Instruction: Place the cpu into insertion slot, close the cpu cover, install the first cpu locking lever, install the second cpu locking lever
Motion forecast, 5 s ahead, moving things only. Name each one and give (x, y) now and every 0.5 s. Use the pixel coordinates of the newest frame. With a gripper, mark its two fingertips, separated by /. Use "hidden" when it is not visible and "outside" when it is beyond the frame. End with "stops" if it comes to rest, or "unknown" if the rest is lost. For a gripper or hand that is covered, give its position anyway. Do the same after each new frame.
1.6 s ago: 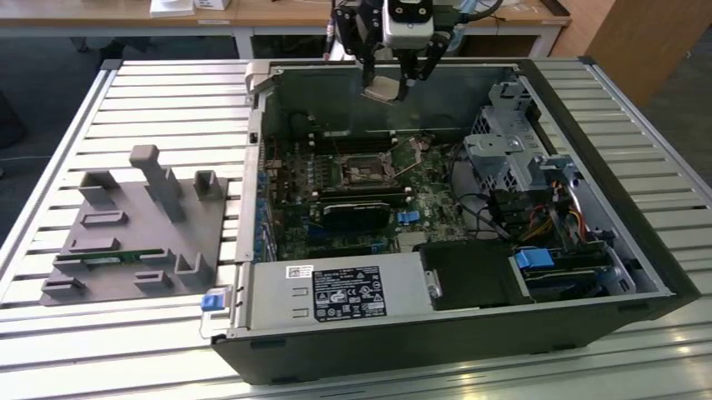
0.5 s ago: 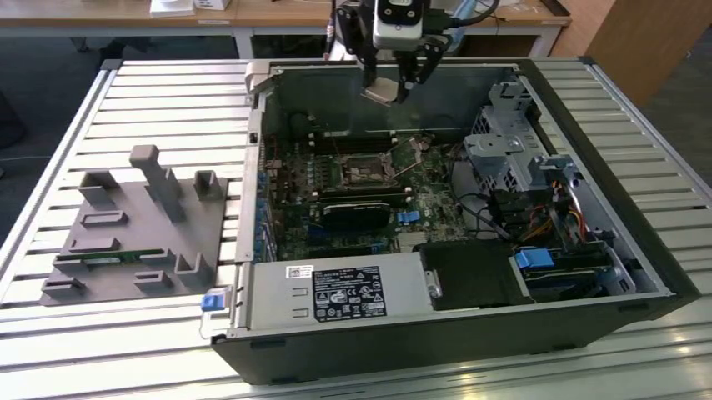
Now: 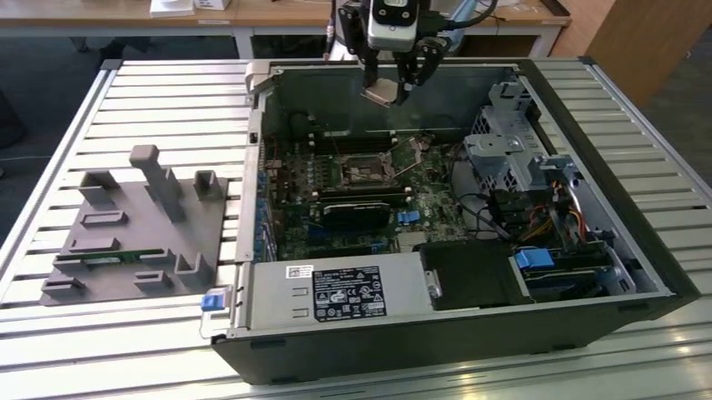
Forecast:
gripper: (399, 109)/(372, 95) (399, 110)/(373, 95) (398, 111)/(374, 96) (398, 113)/(375, 97) (398, 115)/(376, 98) (397, 116)/(377, 99) (397, 118)/(378, 100) stops

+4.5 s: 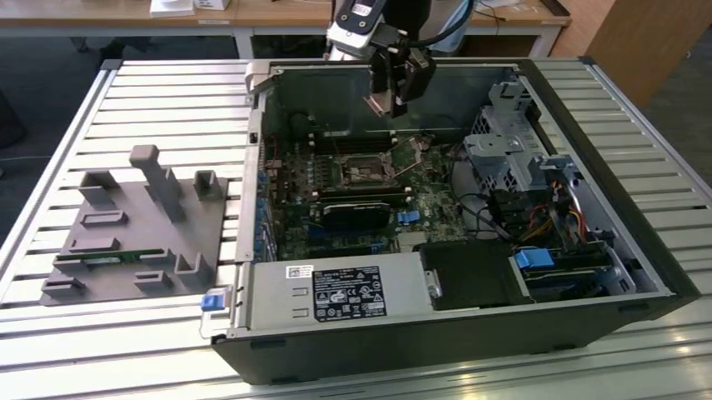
silver cpu chip: (383, 101) (383, 102) (383, 103) (384, 104) (384, 107) (384, 109) (384, 111) (383, 114) (382, 117) (380, 121) (379, 125)
gripper: (396, 122)/(380, 102) (395, 123)/(381, 103) (395, 124)/(381, 104) (395, 125)/(382, 105) (394, 127)/(383, 107) (392, 130)/(384, 109) (391, 132)/(384, 111) (391, 134)/(384, 113) (390, 137)/(383, 116) (388, 141)/(382, 120) (387, 146)/(380, 125)

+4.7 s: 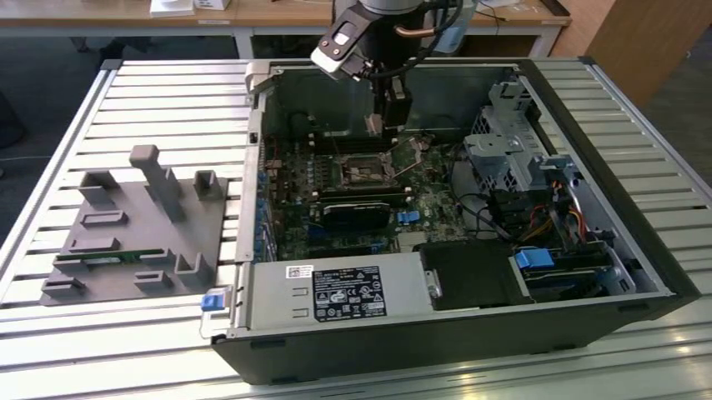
silver cpu chip: (379, 123) (378, 127) (377, 130) (375, 134) (374, 137) (374, 139) (374, 140) (374, 142) (373, 144) (372, 149) (372, 153)
gripper: (388, 143)/(381, 122) (385, 147)/(379, 127) (381, 152)/(375, 131) (381, 154)/(375, 133) (380, 156)/(375, 136) (380, 157)/(374, 137) (380, 158)/(374, 138) (380, 160)/(374, 140) (379, 164)/(373, 143) (376, 168)/(372, 147) (376, 171)/(371, 151)

